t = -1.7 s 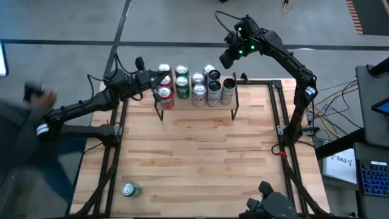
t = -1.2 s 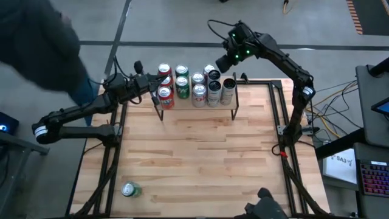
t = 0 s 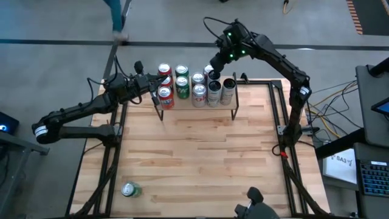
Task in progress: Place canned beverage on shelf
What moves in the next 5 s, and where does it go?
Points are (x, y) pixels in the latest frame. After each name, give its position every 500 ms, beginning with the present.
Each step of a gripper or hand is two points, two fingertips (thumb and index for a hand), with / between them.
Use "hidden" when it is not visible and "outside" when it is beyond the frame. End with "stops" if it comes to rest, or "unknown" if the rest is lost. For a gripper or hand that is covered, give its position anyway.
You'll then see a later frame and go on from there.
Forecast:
robot's right gripper: (212, 61)/(212, 61) (208, 64)/(208, 64) (209, 65)/(209, 65) (209, 65)/(209, 65) (207, 67)/(207, 67) (204, 64)/(204, 64) (207, 65)/(207, 64) (213, 63)/(213, 63) (212, 63)/(212, 63) (211, 62)/(211, 62) (216, 63)/(216, 63)

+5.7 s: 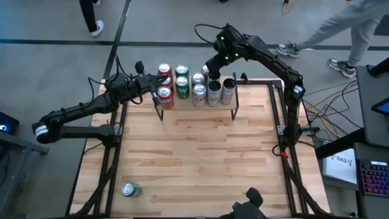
robot's left gripper: (168, 75)/(168, 75) (168, 75)/(168, 75) (168, 75)/(168, 75) (168, 75)/(168, 75) (169, 75)/(169, 75) (183, 74)/(183, 74) (200, 67)/(200, 67) (204, 64)/(204, 64) stops
robot's right gripper: (212, 64)/(212, 64) (210, 59)/(210, 59) (204, 63)/(204, 63) (204, 64)/(204, 64) (204, 61)/(204, 61) (211, 59)/(211, 59) (220, 60)/(220, 60) (222, 64)/(222, 64) stops

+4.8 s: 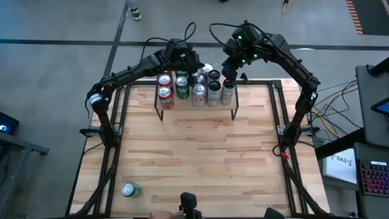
human hand: (182, 218)/(183, 212) (180, 218)/(181, 211) (174, 218)/(177, 213) outside outside outside outside outside outside outside outside
robot's left gripper: (204, 66)/(204, 66) (204, 65)/(204, 65) (201, 63)/(201, 63) (199, 67)/(199, 67) (182, 71)/(182, 71) (175, 73)/(175, 73) stops
robot's right gripper: (222, 65)/(222, 65) (222, 61)/(222, 61) (220, 63)/(220, 63) (219, 65)/(219, 65) (217, 64)/(217, 64) (217, 64)/(217, 64) (213, 60)/(213, 60) (204, 57)/(204, 57) (209, 63)/(209, 63) (210, 63)/(210, 63) (217, 65)/(217, 65)

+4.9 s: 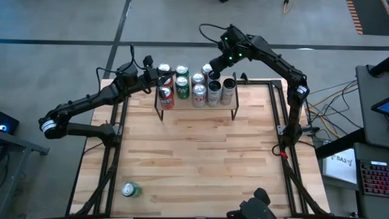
human hand: outside outside outside outside outside outside (175, 218)/(179, 217) (179, 215)/(182, 208) (178, 212)/(181, 204) (176, 213)/(179, 205) (174, 214)/(178, 206)
robot's left gripper: (175, 72)/(175, 72) (175, 72)/(175, 72) (175, 72)/(175, 72) (175, 72)/(175, 72) (181, 74)/(181, 74) (195, 72)/(195, 72) (204, 68)/(204, 68) (203, 62)/(203, 62) (204, 64)/(204, 64) (201, 65)/(201, 65) (198, 64)/(198, 64)
robot's right gripper: (217, 65)/(217, 65) (213, 66)/(213, 66) (209, 66)/(209, 66) (206, 57)/(206, 57) (207, 58)/(207, 58) (217, 64)/(217, 64) (221, 66)/(221, 66) stops

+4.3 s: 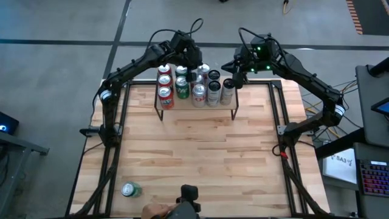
silver soda can: (204, 75) (203, 74) (202, 74) (201, 74) (200, 74) (200, 74) (199, 74) stops
human hand: (177, 212)/(180, 204) (175, 214)/(178, 206) (173, 215)/(177, 207) (172, 216)/(176, 208) (172, 216)/(175, 209) (171, 217)/(174, 209) (169, 216)/(173, 209) (172, 217)/(176, 209) (168, 217)/(172, 211) (167, 218)/(170, 211) (170, 210)/(175, 201)
robot's left gripper: (202, 64)/(202, 64) (200, 63)/(200, 63) (197, 63)/(197, 63) (198, 66)/(198, 66) (198, 66)/(198, 66) (197, 67)/(197, 67) (195, 66)/(195, 66) (198, 67)/(198, 67) (194, 66)/(194, 66) (192, 66)/(192, 66) (198, 59)/(198, 59)

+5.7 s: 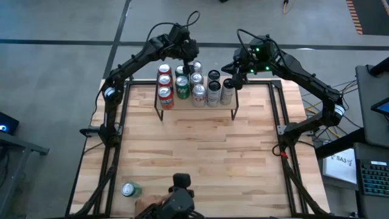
robot's left gripper: (197, 56)/(197, 56) (195, 61)/(195, 61) (196, 62)/(196, 62) (202, 84)/(202, 84) (196, 94)/(196, 94) (197, 93)/(197, 93) (199, 90)/(199, 90) (198, 91)/(198, 91) (197, 89)/(197, 89) (201, 97)/(201, 97) (204, 104)/(204, 104)
robot's right gripper: (221, 69)/(221, 69) (221, 69)/(221, 69) (222, 70)/(222, 70) (222, 83)/(222, 83) (226, 95)/(226, 95) (222, 99)/(222, 99) stops

